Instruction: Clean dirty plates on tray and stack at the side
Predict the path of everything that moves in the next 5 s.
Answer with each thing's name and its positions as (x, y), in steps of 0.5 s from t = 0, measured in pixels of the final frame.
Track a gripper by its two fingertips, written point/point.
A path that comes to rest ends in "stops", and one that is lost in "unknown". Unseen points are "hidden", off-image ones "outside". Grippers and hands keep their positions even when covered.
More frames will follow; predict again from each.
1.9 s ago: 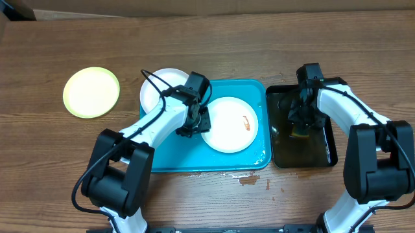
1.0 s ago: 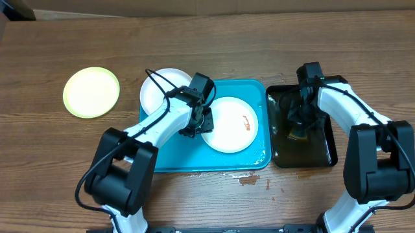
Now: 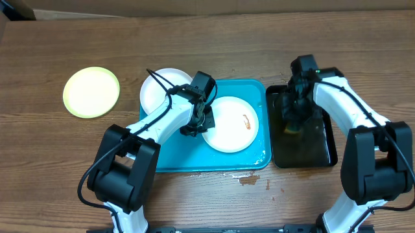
white plate with orange smear: (230, 124) (228, 124) (224, 121) (222, 118) stops
green and yellow sponge: (294, 124) (299, 119) (300, 120) (290, 116) (265, 103) (246, 105) (243, 110) (241, 112) (235, 114) (230, 115) (273, 114)
robot's right gripper: (294, 119)/(294, 119) (301, 113)/(301, 113) (305, 114)/(305, 114) (300, 115)/(300, 115) (273, 89)/(273, 89) (244, 100)/(244, 100) (245, 103)/(245, 103) (240, 111)/(240, 111) (232, 119)/(232, 119) (228, 114)/(228, 114) (279, 97)/(279, 97)

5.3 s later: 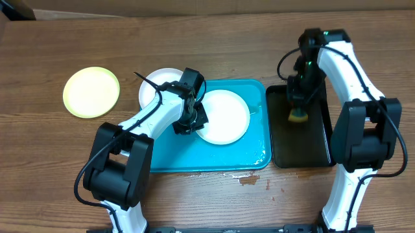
white plate with orange smear: (222, 117) (222, 117) (226, 116) (229, 115) (227, 118) (234, 108) (267, 91) (298, 96) (301, 99) (291, 97) (224, 79)
green and yellow sponge: (298, 113) (298, 124) (298, 120) (298, 120) (298, 120) (298, 120) (298, 120) (298, 120) hidden hidden (298, 120)
robot's left gripper: (194, 129)/(199, 128) (193, 132)/(199, 130) (198, 134)/(209, 131) (198, 129)/(207, 128) (201, 127)/(201, 127) (197, 102)/(197, 102) (238, 80)/(238, 80) (284, 84)/(284, 84) (306, 83)/(306, 83) (273, 90)/(273, 90) (197, 72)/(197, 72)
robot's right gripper: (297, 110)/(297, 110) (292, 121)/(304, 122) (295, 102)/(320, 106) (331, 83)/(360, 97) (342, 78)/(370, 94) stops

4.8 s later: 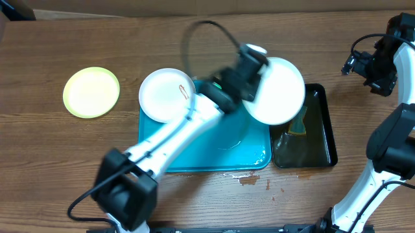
white plate with orange smear: (273, 91) (150, 61) (98, 78) (88, 83) (87, 82) (89, 88) (91, 91) stops
white plate with red streak: (167, 95) (167, 95) (167, 95) (167, 95) (167, 95) (167, 95) (167, 95) (167, 95) (167, 95) (172, 98) (191, 112)
robot's left gripper: (243, 78)/(243, 78) (119, 76)/(119, 76) (65, 99)/(65, 99) (69, 104)/(69, 104) (66, 101)/(66, 101) (64, 110)/(74, 97) (90, 101)/(103, 87) (139, 94)/(147, 90) (133, 98)/(140, 95) (142, 105)/(142, 105) (164, 119)/(164, 119)

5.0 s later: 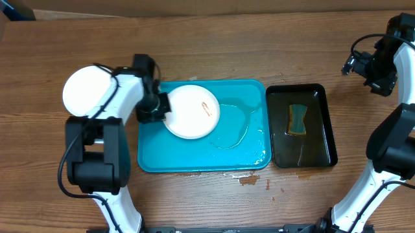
white plate with red streak: (191, 112) (199, 116) stops
robot's left gripper: (164, 119)/(164, 119) (168, 124)/(174, 123) stops
robot's right gripper: (343, 75)/(371, 91) (343, 75)/(371, 91) (343, 75)/(371, 91) (328, 84)/(346, 95) (300, 101)/(317, 106) (290, 119)/(308, 122) (285, 118)/(309, 122) (294, 127)/(299, 129) (288, 127)/(304, 130) (281, 114)/(306, 119) (288, 107)/(299, 110)

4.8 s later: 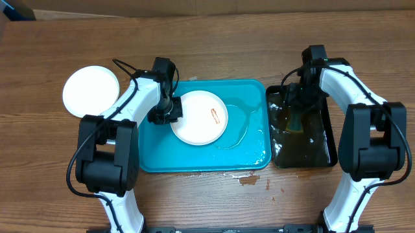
white plate with red streak: (200, 118) (200, 118) (200, 118) (200, 118) (199, 118) (200, 111) (200, 113) (200, 114) (203, 115) (208, 117) (211, 118)
green and yellow sponge: (295, 119) (294, 118) (295, 118) (295, 118) (294, 122) (302, 120) (304, 118) (306, 119) (288, 110) (250, 100) (231, 115)
robot's left gripper: (169, 122)/(174, 121) (169, 121)/(174, 121) (169, 121)/(174, 120) (169, 121)/(174, 120) (171, 116)/(175, 115) (173, 116)/(174, 116) (172, 120)/(175, 120) (174, 120)/(174, 120) (174, 120)/(175, 120) (183, 122)/(183, 122) (183, 122)/(184, 122)
robot's right gripper: (287, 107)/(302, 110) (291, 106)/(295, 107) (287, 107)/(307, 111) (287, 119)/(303, 122) (293, 123)/(293, 123) (301, 120)/(302, 120) (306, 117)/(306, 117) (310, 118)/(310, 118) (301, 103)/(301, 103) (236, 94)/(236, 94) (232, 112)/(233, 112)

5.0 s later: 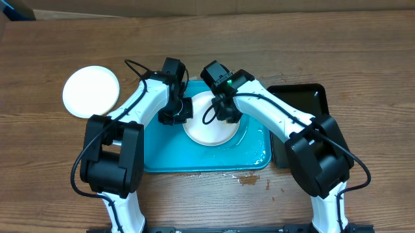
green and yellow sponge: (231, 115) (230, 115) (230, 115) (230, 114) (229, 116) (226, 117) (216, 112) (261, 106) (310, 110) stops
robot's right gripper: (232, 112)/(233, 112) (231, 111)/(232, 111) (226, 114)/(237, 111) (223, 105)/(236, 101) (231, 113)/(231, 113) (229, 115)/(229, 115) (209, 124)/(209, 124) (266, 92)/(266, 92) (310, 113)/(310, 113) (305, 94)/(324, 100) (360, 80)/(389, 99)

